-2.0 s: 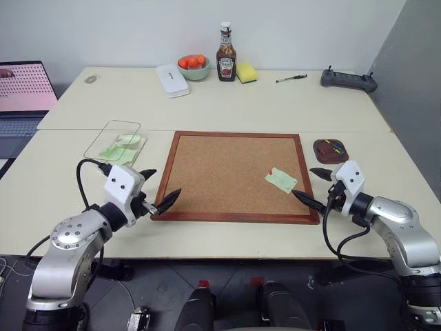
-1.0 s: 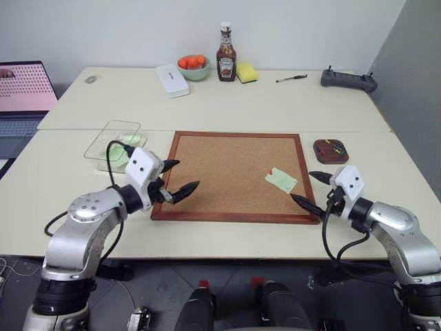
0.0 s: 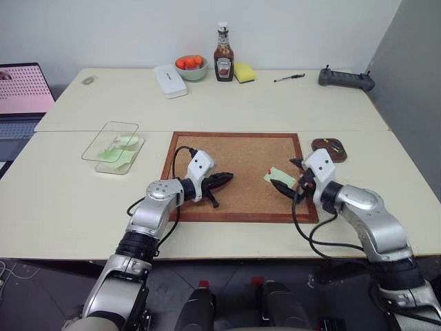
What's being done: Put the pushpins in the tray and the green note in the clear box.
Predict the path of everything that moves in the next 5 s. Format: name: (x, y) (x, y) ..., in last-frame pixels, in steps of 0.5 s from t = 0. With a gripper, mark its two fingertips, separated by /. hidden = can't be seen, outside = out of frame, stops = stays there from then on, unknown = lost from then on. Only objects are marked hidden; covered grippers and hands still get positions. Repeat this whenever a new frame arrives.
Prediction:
red pushpin: (270, 172) (270, 172) (270, 172) (269, 171) (273, 162) (300, 147) hidden hidden (324, 141) stops
left gripper: (234, 176)/(233, 174) (234, 179)/(233, 178) (234, 181)/(233, 179) (234, 182)/(234, 180) (234, 183)/(234, 182) stops
right gripper: (270, 179)/(289, 160) (266, 172)/(282, 159) (267, 172)/(273, 167) (266, 170)/(269, 167) (271, 162)/(274, 159) (302, 148)/(304, 144) (314, 146)/(318, 142) (316, 148)/(325, 139) (317, 149)/(326, 140) (291, 176)/(306, 167) (289, 179)/(297, 173)

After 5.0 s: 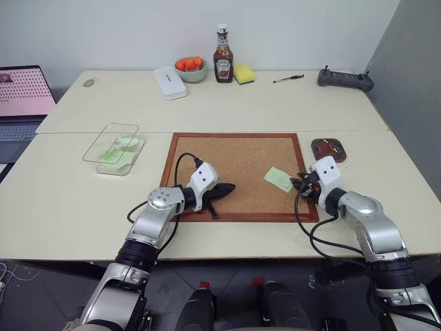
white pushpin: (294, 181) (293, 180) (287, 174) hidden hidden hidden (326, 152) stops
right gripper: (289, 179)/(297, 173) (290, 180)/(293, 178) (289, 172)/(292, 169) (310, 153)/(313, 151) (320, 151)/(323, 148) (319, 149)/(330, 141) (309, 153)/(322, 144) (285, 183)/(299, 170) (279, 191)/(289, 183) (285, 188)/(288, 185) (284, 189)/(290, 183)

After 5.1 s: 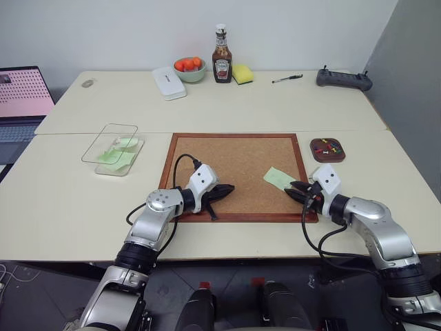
white pushpin: (287, 188) (286, 186) (285, 180) (281, 166) (278, 161) (274, 157) (273, 155) (273, 154) (273, 152) (271, 149) hidden
green note: (280, 180) (280, 179) (279, 177) (274, 163) (271, 160) (268, 157) (267, 154) (266, 152) (264, 150) (259, 154) (248, 154)
left gripper: (234, 187)/(234, 185) (235, 187)/(234, 186) (234, 188)/(234, 186) (235, 186)/(233, 182) (245, 174)/(242, 171) (262, 157)/(260, 155) (272, 150)/(269, 148) (269, 149)/(267, 148) (266, 148)/(265, 146) (262, 151)/(260, 150) (250, 151)/(249, 149)
right gripper: (284, 189)/(290, 183) (282, 187)/(285, 184) (280, 181)/(283, 179) (277, 167)/(280, 163) (274, 162)/(277, 159) (270, 159)/(273, 156) (269, 157)/(271, 153) (268, 155)/(271, 152) (268, 154)/(271, 150) (274, 149)/(277, 146) (308, 145)/(311, 142)

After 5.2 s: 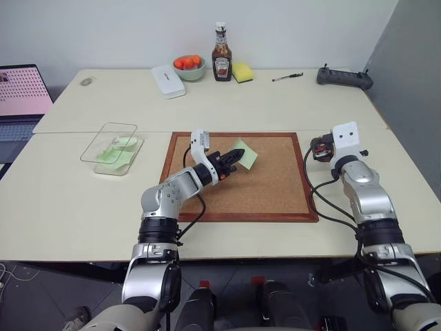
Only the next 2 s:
green note: (243, 154) (243, 149) (231, 139) (163, 130) (115, 139)
left gripper: (245, 150)/(244, 149) (245, 145)/(243, 144) (233, 135)/(231, 133) (164, 126)/(163, 125) (114, 134)/(113, 131)
right gripper: (322, 143)/(325, 140) (323, 149)/(333, 146) (316, 136)/(338, 133) (264, 154)/(283, 137) (227, 172)/(239, 143)

